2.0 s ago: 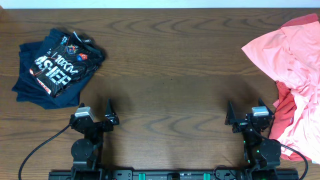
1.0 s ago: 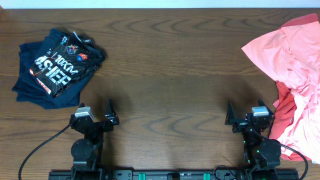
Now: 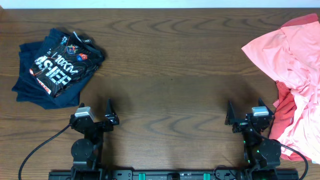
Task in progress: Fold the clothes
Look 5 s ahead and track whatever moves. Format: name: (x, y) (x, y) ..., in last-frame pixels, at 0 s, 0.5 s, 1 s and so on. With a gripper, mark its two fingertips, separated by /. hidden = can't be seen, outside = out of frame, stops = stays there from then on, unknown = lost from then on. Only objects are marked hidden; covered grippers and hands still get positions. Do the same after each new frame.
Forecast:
pink t-shirt: (296, 76) (296, 76) (296, 76) (296, 76) (296, 76) (296, 76) (296, 76) (293, 67) (276, 62) (238, 65) (233, 68)
red printed t-shirt: (298, 95) (298, 95) (298, 95) (298, 95) (298, 95) (298, 95) (298, 95) (298, 95) (287, 95) (270, 95) (268, 95)
robot's left gripper: (84, 104)/(108, 101) (86, 104)/(110, 101) (86, 96)/(111, 92) (86, 93)/(111, 88) (86, 93)/(112, 88) (86, 93)/(112, 88) (86, 93)/(112, 88) (86, 93)/(112, 88) (87, 93)/(112, 88) (92, 90)/(116, 86) (126, 91)/(146, 87)
robot's right gripper: (229, 101)/(257, 99) (229, 102)/(256, 100) (239, 98)/(267, 99) (248, 92)/(276, 96) (289, 104)/(306, 119) (293, 121)/(304, 134) (294, 127)/(294, 127) (309, 89)/(309, 89) (206, 63)/(206, 63) (158, 74)/(160, 73) (232, 60)/(261, 64)

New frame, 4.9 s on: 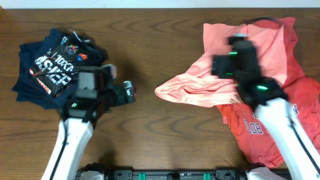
pink t-shirt: (233, 68) (235, 67) (234, 65) (213, 62) (180, 59) (171, 64) (166, 68) (159, 71) (155, 73) (159, 74) (194, 82)
red printed t-shirt: (268, 95) (268, 95) (268, 95) (267, 92) (264, 86) (273, 90) (278, 93) (282, 95) (284, 96) stops
robot's left gripper: (117, 91)/(137, 87) (167, 93)/(185, 92) (188, 98)/(188, 98) (120, 44)/(120, 44) (115, 67)/(115, 67) (109, 85)/(110, 85) (100, 92)/(105, 89) (100, 90)/(106, 88) (100, 90)/(106, 88) (105, 86)/(111, 84) (118, 89)/(123, 86)
robot's right gripper: (214, 58)/(239, 59) (258, 74)/(286, 84) (257, 78)/(286, 88) (243, 87)/(258, 90) (219, 80)/(226, 80) (257, 82)/(270, 87) (276, 61)/(290, 74) (213, 67)/(230, 72) (218, 67)/(221, 69) (235, 55)/(235, 55) (273, 58)/(273, 58)

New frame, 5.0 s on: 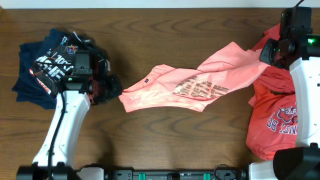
pink t-shirt: (194, 82) (194, 82) (194, 82) (194, 82) (194, 81) (187, 49) (181, 43) (178, 60) (175, 74) (175, 75) (175, 77)
robot's left gripper: (118, 89)/(123, 86) (140, 90)/(147, 87) (154, 84)/(159, 82) (151, 88)/(160, 85) (157, 86)/(158, 86) (109, 14)/(109, 14) (110, 47)/(111, 47) (108, 83)/(109, 82) (108, 90)/(108, 90) (107, 90)/(108, 90) (104, 109)/(111, 106)
robot's right gripper: (273, 58)/(273, 58) (272, 59)/(272, 59) (272, 60)/(272, 60) (273, 61)/(273, 61) (273, 62)/(273, 62) (270, 16)/(270, 16) (261, 35)/(262, 35) (247, 72)/(253, 72) (229, 95)/(241, 98) (222, 90)/(234, 95) (231, 96)/(236, 99)

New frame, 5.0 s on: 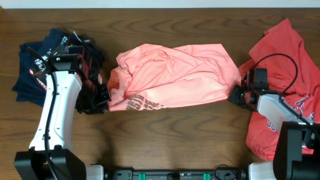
pink t-shirt: (175, 77) (170, 80) (170, 80) (170, 80) (169, 81) (169, 83) (169, 84) (168, 84) (166, 83) (173, 85) (185, 88)
robot's left gripper: (104, 109)/(111, 106) (120, 56)/(131, 53) (165, 66)/(174, 66) (176, 67)/(176, 67) (167, 75)/(167, 75) (152, 94)/(152, 94) (149, 104)/(149, 104) (149, 104)/(149, 104) (151, 97)/(151, 97) (144, 67)/(144, 67) (136, 78)/(139, 78)
robot's right gripper: (231, 96)/(236, 99) (238, 80)/(249, 84) (239, 81)/(251, 86) (241, 83)/(251, 86) (236, 86)/(246, 89) (222, 86)/(235, 90) (220, 94)/(232, 98) (225, 95)/(227, 96) (233, 88)/(233, 88) (270, 56)/(270, 56) (273, 61)/(273, 61)

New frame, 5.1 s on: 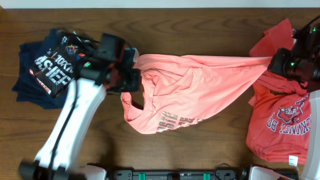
pink t-shirt: (188, 89) (188, 89) (188, 89) (188, 89) (188, 89) (192, 77) (199, 79) (222, 88) stops
robot's left gripper: (137, 83)/(141, 83) (143, 95)/(152, 95) (150, 99)/(157, 99) (155, 100)/(160, 100) (156, 99)/(157, 99) (127, 54)/(128, 54) (68, 45)/(68, 45) (93, 57)/(99, 54) (149, 86)/(160, 86) (162, 96)/(175, 97) (166, 101)/(167, 101)
robot's right gripper: (273, 61)/(273, 61) (274, 61)/(274, 61) (274, 61)/(274, 61) (274, 62)/(274, 62) (274, 62)/(274, 62) (276, 62)/(276, 62) (293, 47)/(293, 47) (296, 49)/(296, 49) stops

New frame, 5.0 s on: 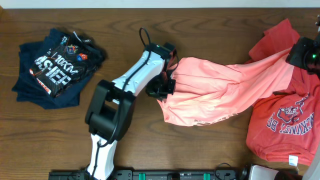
pink t-shirt: (222, 89) (189, 65) (172, 68) (178, 44) (182, 16) (183, 52) (181, 72) stops
robot's left gripper: (166, 101)/(167, 101) (91, 47)/(92, 47) (65, 41)/(65, 41) outside (78, 1)/(78, 1) (106, 81)/(106, 81) (106, 116)/(107, 116) (102, 105)/(102, 105) (102, 101)/(102, 100) stops
robot's right gripper: (295, 51)/(295, 51) (302, 52)/(302, 52) (309, 41)/(309, 41) outside outside (269, 77)/(269, 77) (272, 96)/(272, 96) (255, 62)/(255, 62) (238, 57)/(244, 58) (245, 75)/(253, 77) (243, 73)/(251, 75)

